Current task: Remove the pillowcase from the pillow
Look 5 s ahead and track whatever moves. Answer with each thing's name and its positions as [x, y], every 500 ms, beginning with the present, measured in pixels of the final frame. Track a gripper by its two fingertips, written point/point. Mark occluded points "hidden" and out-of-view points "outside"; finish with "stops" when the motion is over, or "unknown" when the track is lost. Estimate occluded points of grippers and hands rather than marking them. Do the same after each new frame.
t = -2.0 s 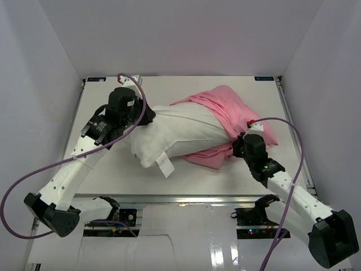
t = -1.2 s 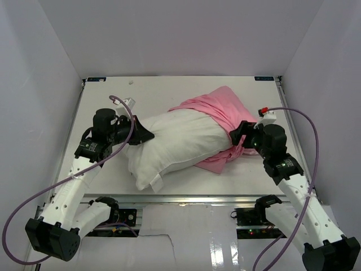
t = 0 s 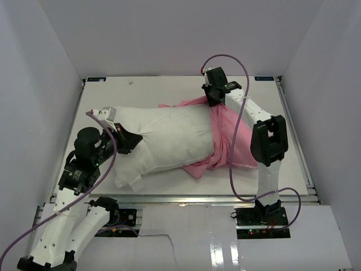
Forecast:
white pillow: [163, 141] [153, 141] [157, 144] [165, 139] [168, 132] [168, 130] [172, 130] [172, 137] [169, 145] [168, 149] [168, 149]
pink pillowcase: [225, 139] [222, 142] [222, 142] [222, 133] [220, 128] [219, 129] [221, 127] [223, 125] [222, 123] [222, 124] [222, 127]
robot's left gripper: [141, 136]/[141, 136] [126, 137]/[126, 137] [132, 140]/[132, 140] [141, 132]/[141, 132] [141, 121]/[141, 121] [143, 113]/[143, 113] [145, 112]/[145, 112] [138, 113]/[138, 113] [156, 121]/[170, 125] [187, 145]/[203, 156] [190, 144]/[190, 144]
robot's right gripper: [211, 102]/[214, 101] [216, 103]/[220, 102] [198, 106]/[210, 101] [212, 159]/[224, 155] [218, 150]/[228, 149] [226, 147]/[237, 147] [233, 146]/[233, 146] [247, 143]/[247, 143] [235, 147]/[235, 147] [231, 148]/[231, 148] [235, 145]/[235, 145]

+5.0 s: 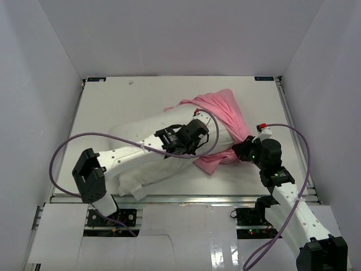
white pillow: [168, 148] [164, 157] [159, 144] [148, 95] [138, 113] [139, 117] [139, 118] [129, 116] [118, 113] stops
pink pillowcase: [222, 125] [217, 141] [231, 143] [244, 109] [236, 123] [237, 125] stops
robot's left gripper: [190, 145]/[190, 145] [170, 133]/[170, 133] [156, 120]/[156, 120] [131, 77]/[131, 77] [141, 112]/[141, 112] [146, 124]/[156, 121] [189, 105]/[200, 107] [179, 110]/[189, 109] [176, 97]/[185, 95] [191, 111]/[206, 115] [169, 137]/[184, 145]
robot's right gripper: [234, 146]/[234, 146] [244, 129]/[244, 129] [263, 122]/[263, 122] [278, 98]/[278, 98] [230, 147]/[230, 147] [229, 147]/[233, 147] [223, 143]/[235, 143] [220, 145]/[234, 144] [216, 153]/[230, 156] [224, 140]/[239, 141] [230, 143]/[246, 139]

